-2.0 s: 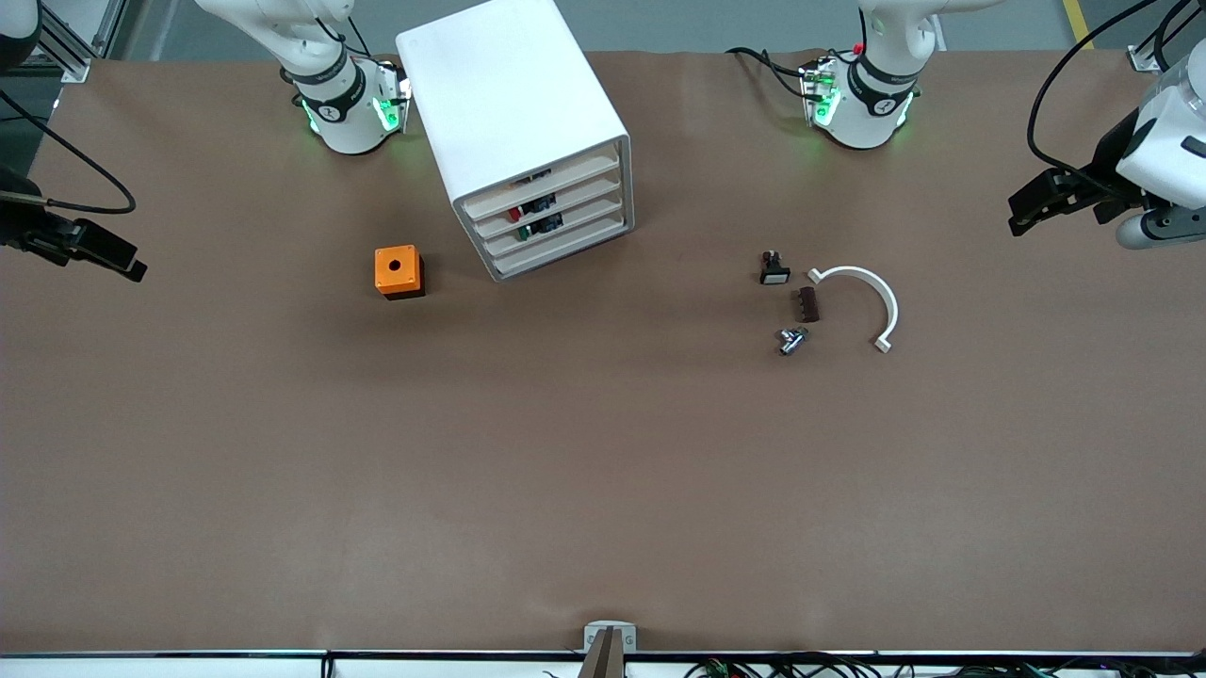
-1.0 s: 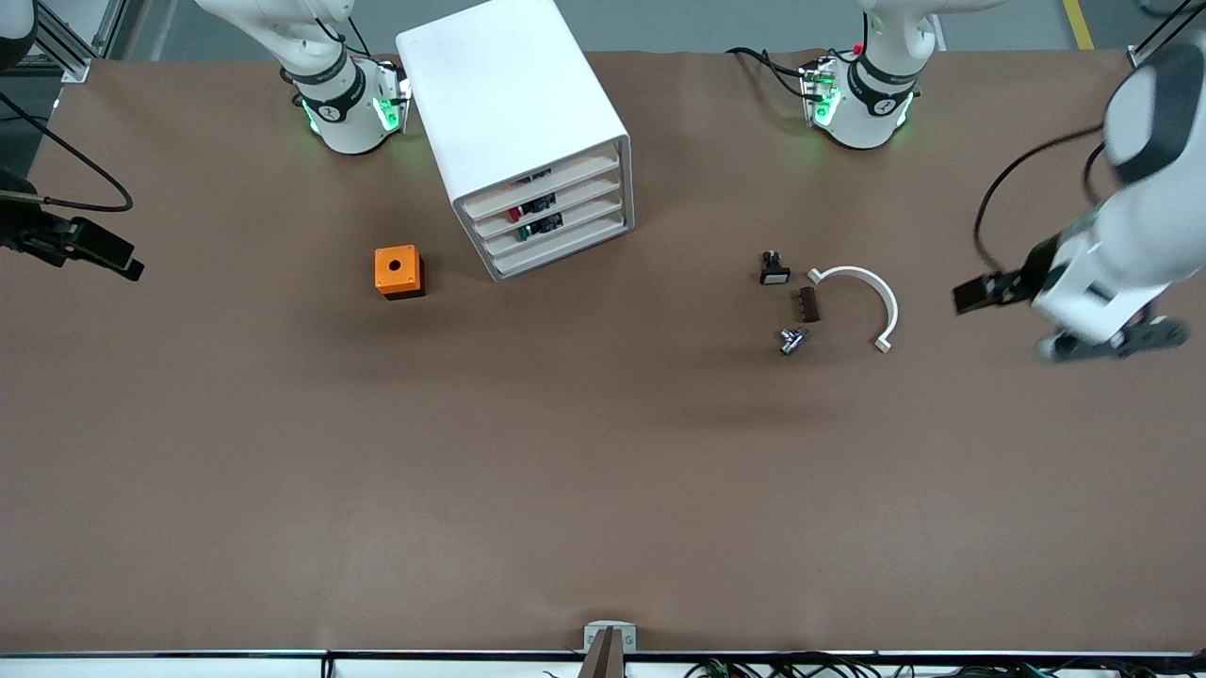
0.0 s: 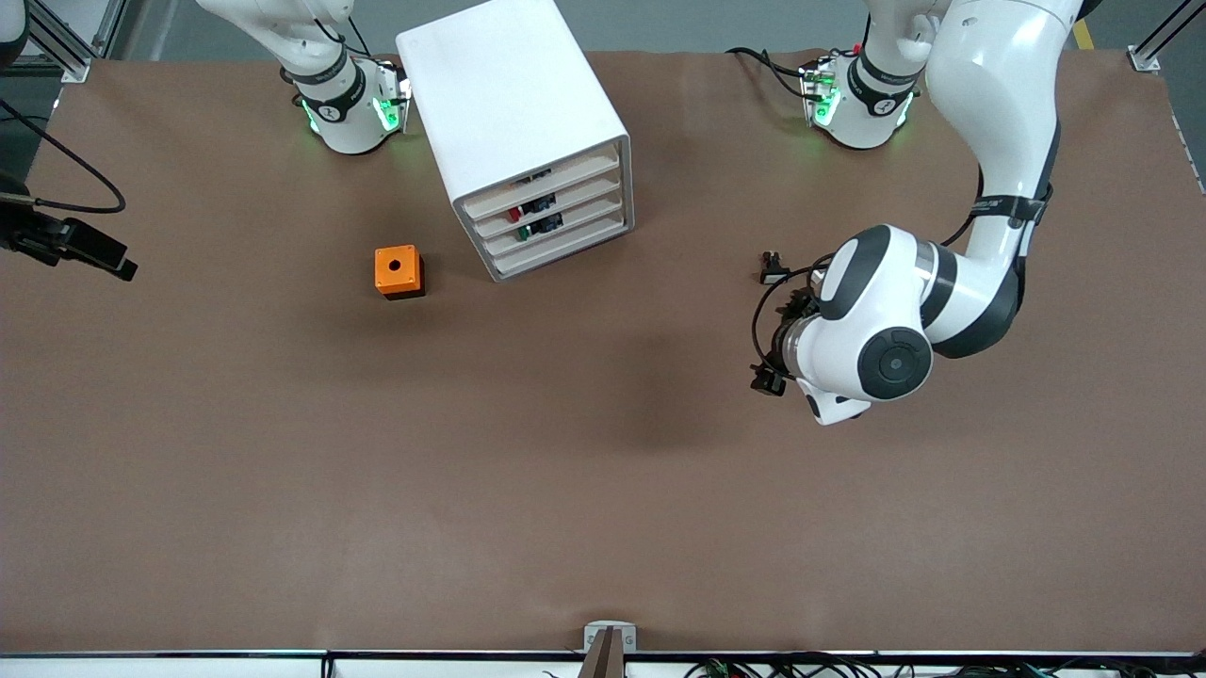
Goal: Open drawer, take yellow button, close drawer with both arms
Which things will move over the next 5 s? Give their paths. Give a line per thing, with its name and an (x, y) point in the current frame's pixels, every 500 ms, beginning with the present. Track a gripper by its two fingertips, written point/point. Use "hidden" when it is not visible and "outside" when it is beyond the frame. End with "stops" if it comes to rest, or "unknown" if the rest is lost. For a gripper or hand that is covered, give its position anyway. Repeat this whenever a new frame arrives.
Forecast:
white drawer: (516, 111) (516, 111) (516, 111) (516, 111) (516, 111) (516, 111) (516, 111) (543, 172) (561, 214) (567, 230) (567, 230)
yellow push button: hidden hidden hidden hidden hidden hidden hidden (563, 237) (569, 255) (575, 271) (575, 271)
robot's left gripper: (756, 366)/(778, 313) (696, 341)/(694, 287) (659, 321)/(643, 276) (610, 288)/(597, 256) (584, 235)/(575, 208) (567, 204)/(559, 179) (557, 182)/(555, 175) (580, 223)/(578, 217) (609, 282)/(608, 273) (643, 320)/(642, 277) (729, 379)/(729, 323)
robot's right gripper: (61, 260)/(130, 273) (59, 260)/(129, 272) (55, 271)/(132, 264) (89, 260)/(161, 266) stops

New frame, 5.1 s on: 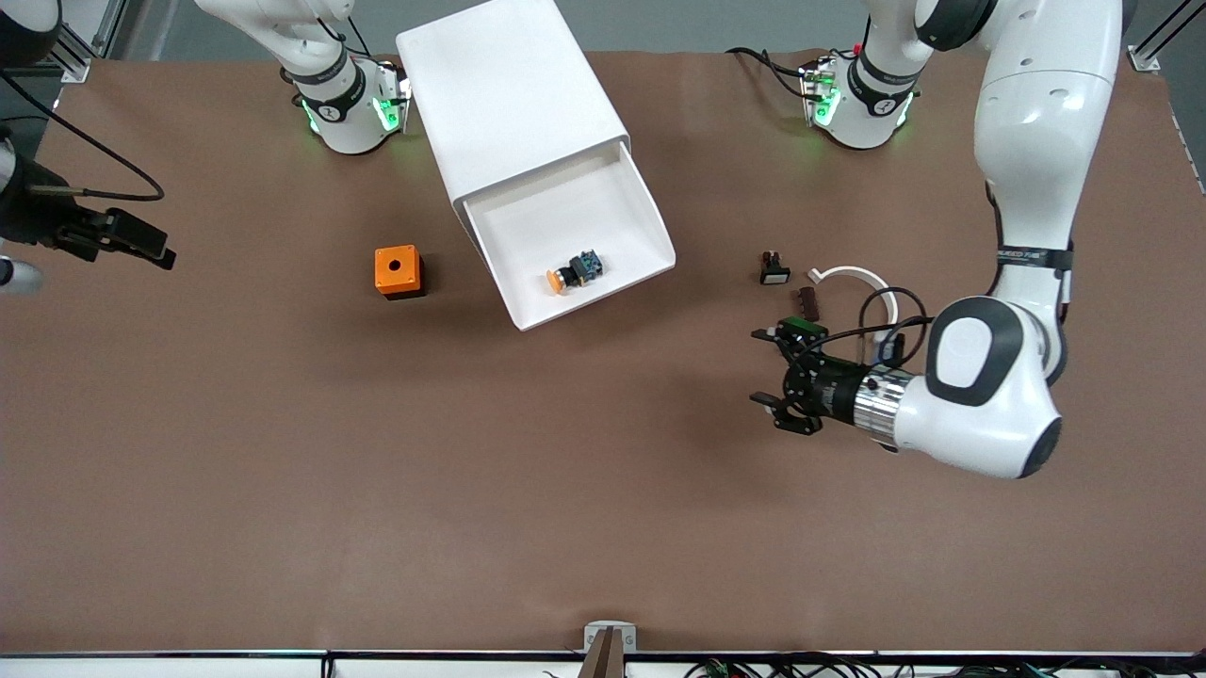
yellow push button: (575, 271) (575, 271) (575, 271) (575, 271) (575, 271) (575, 271) (575, 271) (573, 271) (564, 271) (517, 286) (406, 329)
robot's left gripper: (754, 393)/(755, 335) (812, 415)/(820, 354) (841, 427)/(860, 368) (854, 422)/(894, 378) (866, 419)/(913, 382) (856, 414)/(906, 381) (844, 410)/(894, 378) (800, 403)/(852, 376) (757, 388)/(809, 364) (679, 380)/(731, 358) (618, 337)/(668, 313)
robot's right gripper: (99, 255)/(170, 262) (188, 265)/(253, 275) (319, 254)/(374, 283) (437, 251)/(475, 296) (519, 248)/(545, 298) (557, 243)/(582, 290) (570, 244)/(595, 288) (575, 251)/(592, 280) (578, 256)/(590, 275) (534, 260)/(551, 279) (417, 306)/(439, 321)

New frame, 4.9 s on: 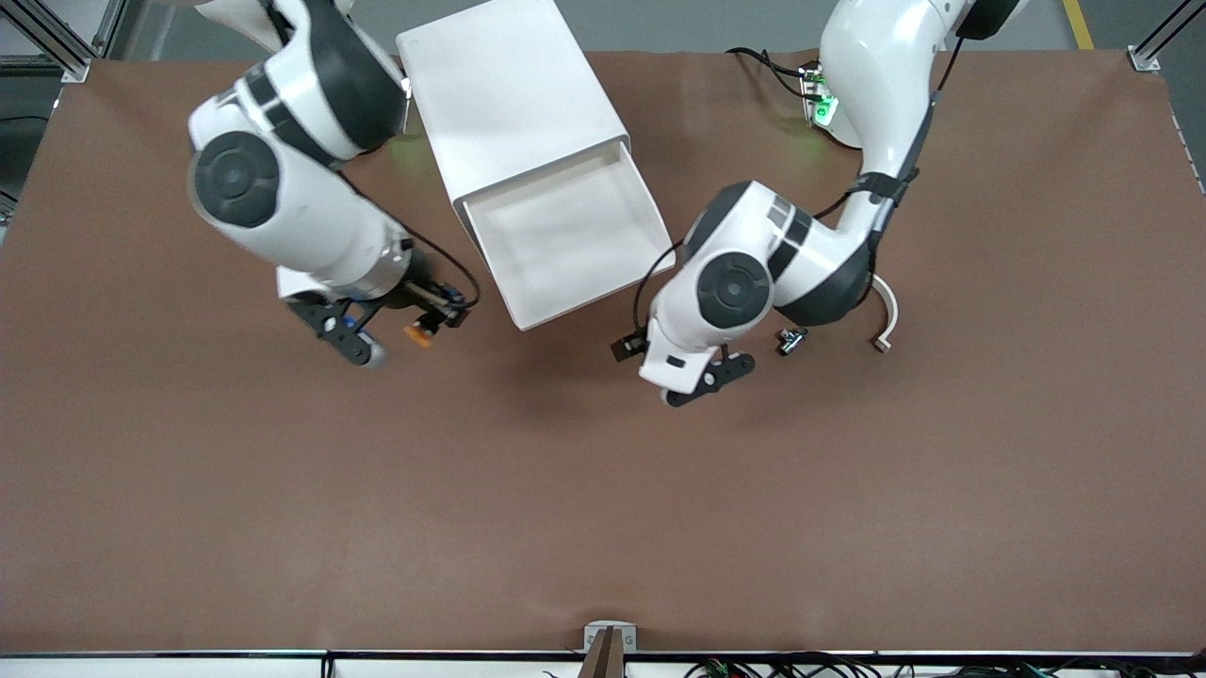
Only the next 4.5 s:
white drawer: (567, 230) (556, 206) (519, 119) stops
yellow push button: (430, 320) (296, 371) (257, 413) (265, 421) (276, 426) (285, 429) stops
robot's left gripper: (629, 348)/(680, 324) (585, 288)/(634, 264) (555, 246)/(604, 223) (546, 221)/(594, 201) (598, 283)/(646, 260) (764, 391)/(816, 361) (911, 412)/(967, 379) (1021, 351)/(1090, 323) (1076, 269)/(1153, 252) (1053, 224)/(1131, 212)
robot's right gripper: (441, 297)/(463, 313) (298, 347)/(323, 354) (249, 395)/(272, 394) (260, 417)/(282, 415) (273, 416)/(294, 415) (277, 418)/(298, 417) (256, 421)/(302, 418) (190, 413)/(245, 409) (127, 358)/(192, 354) (89, 279)/(160, 284)

